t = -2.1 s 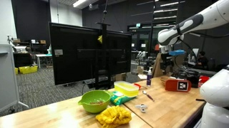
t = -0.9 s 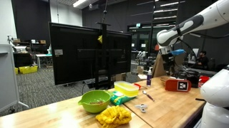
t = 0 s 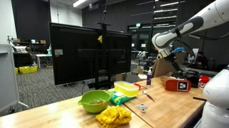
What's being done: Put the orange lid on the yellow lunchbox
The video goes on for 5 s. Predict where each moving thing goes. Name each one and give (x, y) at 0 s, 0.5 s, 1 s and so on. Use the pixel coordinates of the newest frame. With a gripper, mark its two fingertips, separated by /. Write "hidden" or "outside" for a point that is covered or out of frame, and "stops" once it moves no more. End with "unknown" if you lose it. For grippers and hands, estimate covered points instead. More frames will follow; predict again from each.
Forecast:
gripper: (180, 73)/(182, 75) (180, 73)/(182, 75) (180, 73)/(182, 75) (180, 73)/(182, 75) (180, 73)/(182, 75) (180, 73)/(182, 75) (176, 72)/(178, 75) (169, 69)/(171, 72) (170, 69)/(172, 71) (166, 70)/(168, 73) (165, 71)/(169, 75)

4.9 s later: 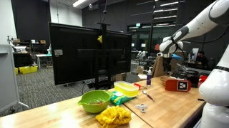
orange lid with marker tag: (178, 85) (178, 85) (178, 85) (178, 85) (178, 85) (178, 85) (178, 84) (180, 80) (178, 74) (168, 72) (160, 72)
gripper: (165, 71)/(168, 74) (168, 73)/(172, 76) (174, 76)/(178, 79) (174, 78)/(178, 80) (172, 79)/(176, 82) (172, 81)/(174, 82) (172, 80)/(173, 80) (174, 76)/(174, 76) (171, 69)/(171, 69) (160, 67)/(161, 67) (152, 67)/(152, 67)

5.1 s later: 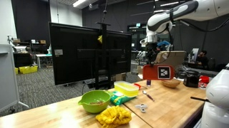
orange lid with marker tag: (158, 72) (157, 73) (156, 73) (156, 73) (156, 73) (156, 74) (156, 74) (156, 74) (156, 74) (153, 75) (142, 78)
gripper: (151, 67)/(152, 67) (150, 67)/(150, 67) (150, 68)/(150, 68) (150, 68)/(150, 68) (150, 68)/(150, 68) (150, 68)/(150, 68) (150, 68)/(150, 68) (150, 68)/(150, 68) (150, 68)/(150, 68) (147, 69)/(148, 69) (137, 70)/(137, 70)

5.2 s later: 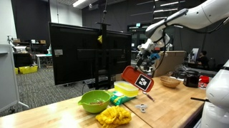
orange lid with marker tag: (138, 79) (136, 81) (136, 81) (136, 75) (133, 74) (127, 77) (125, 80) (127, 80) (128, 79) stops
gripper: (134, 71)/(135, 71) (133, 72)/(133, 72) (133, 72)/(133, 72) (134, 67)/(134, 67) (135, 64)/(136, 63) (128, 72)/(128, 71) (126, 75)/(126, 74) (127, 75)/(127, 74) (128, 74)/(128, 73) stops

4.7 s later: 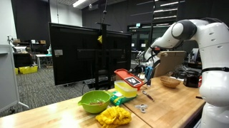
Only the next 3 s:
orange lid with marker tag: (129, 78) (129, 80) (130, 89) stops
gripper: (128, 73)/(128, 73) (128, 74)/(128, 72) (129, 76)/(130, 70) (131, 79)/(133, 71) (122, 76)/(122, 71) (114, 63)/(110, 61) (127, 62)/(122, 62)

